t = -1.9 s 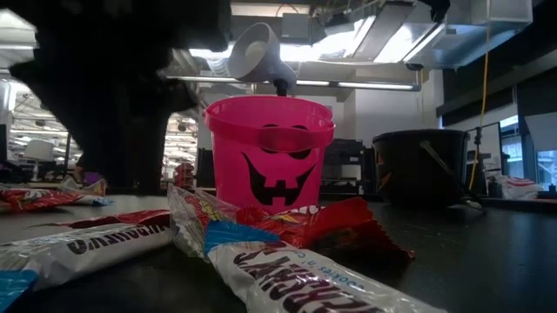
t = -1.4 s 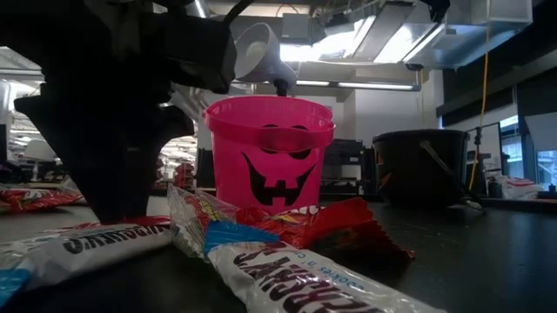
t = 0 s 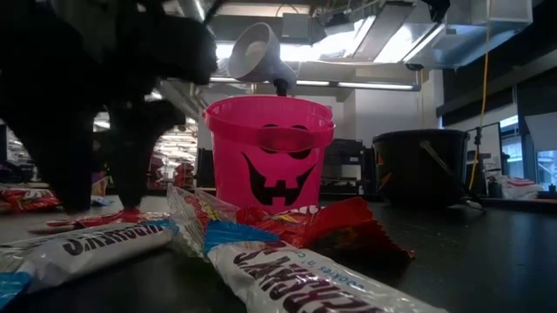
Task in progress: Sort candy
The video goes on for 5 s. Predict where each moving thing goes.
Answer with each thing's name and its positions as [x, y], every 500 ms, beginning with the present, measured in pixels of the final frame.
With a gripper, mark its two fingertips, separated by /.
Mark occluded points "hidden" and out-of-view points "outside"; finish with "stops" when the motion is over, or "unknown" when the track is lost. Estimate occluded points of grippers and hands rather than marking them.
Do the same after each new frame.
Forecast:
small red candy packet: [103, 222] [104, 222] [166, 138] [227, 55] [269, 21] [298, 24] [315, 17] [325, 17] hidden hidden hidden
left gripper: [76, 214]/[131, 209] [84, 233]/[129, 213] [149, 148]/[181, 134] [215, 64]/[233, 55] [261, 29]/[272, 22] [293, 31]/[301, 22] [306, 23]/[313, 14] outside outside outside outside
right gripper: outside outside outside outside outside [312, 7]/[319, 22] [315, 7]/[317, 24] [323, 4]/[327, 16] outside outside outside

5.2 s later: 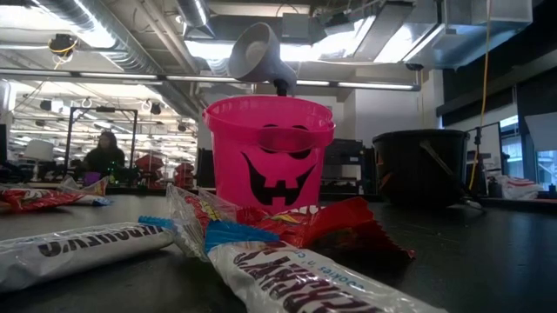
red Skittles packet: [320, 230] [320, 230] [320, 230] [320, 230] [320, 230] [320, 230] [320, 230] [320, 230] [320, 230] [322, 226] [327, 216]
left gripper: outside outside outside outside outside outside outside outside outside [292, 74]/[304, 67] [292, 135]/[303, 125]

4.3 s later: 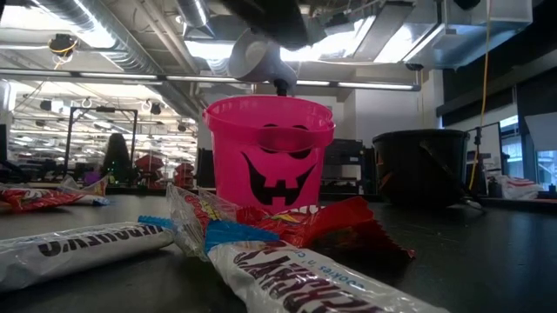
red Skittles packet: [320, 230] [325, 220] [330, 210] [335, 200] hidden hidden hidden hidden hidden hidden hidden
left gripper: [292, 50]/[305, 43] [292, 111]/[303, 101] [291, 172]/[302, 159] [291, 233]/[301, 217] outside outside outside outside outside outside outside

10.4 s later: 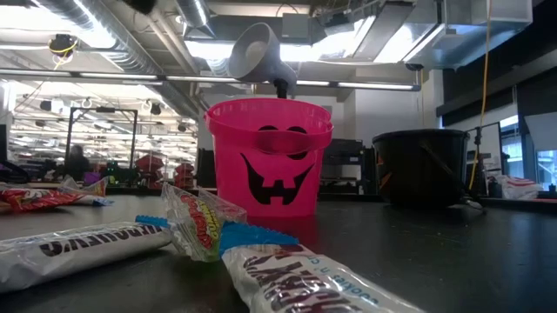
gummy candy in clear wrapper: [200, 223] [200, 222] [200, 219] [200, 213] hidden [272, 68] [268, 89] hidden hidden hidden hidden
left gripper: [142, 13]/[151, 7] [155, 136]/[190, 118] [170, 231]/[217, 206] [190, 217]/[205, 207] outside [272, 63]/[279, 57] [258, 83]/[264, 76] [254, 38]/[265, 34] outside [103, 100]/[152, 113] [97, 206]/[133, 208]

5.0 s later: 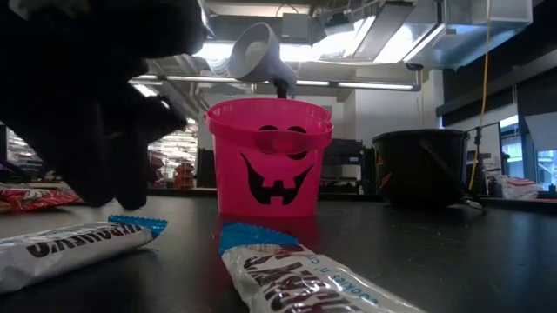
white Hershey's bar: [68, 250] [70, 242] [89, 253] [104, 263] [103, 265] [103, 265] [127, 252] [136, 242] [151, 167] [185, 48] hidden
left gripper: [97, 206]/[133, 208] [97, 237]/[132, 230] [143, 198]/[163, 192] [178, 174]/[190, 169] [169, 209]/[199, 202] [166, 237]/[208, 228] [190, 235]/[214, 225] [195, 229]/[210, 220] [188, 144]/[202, 137] [181, 7]/[195, 2] outside

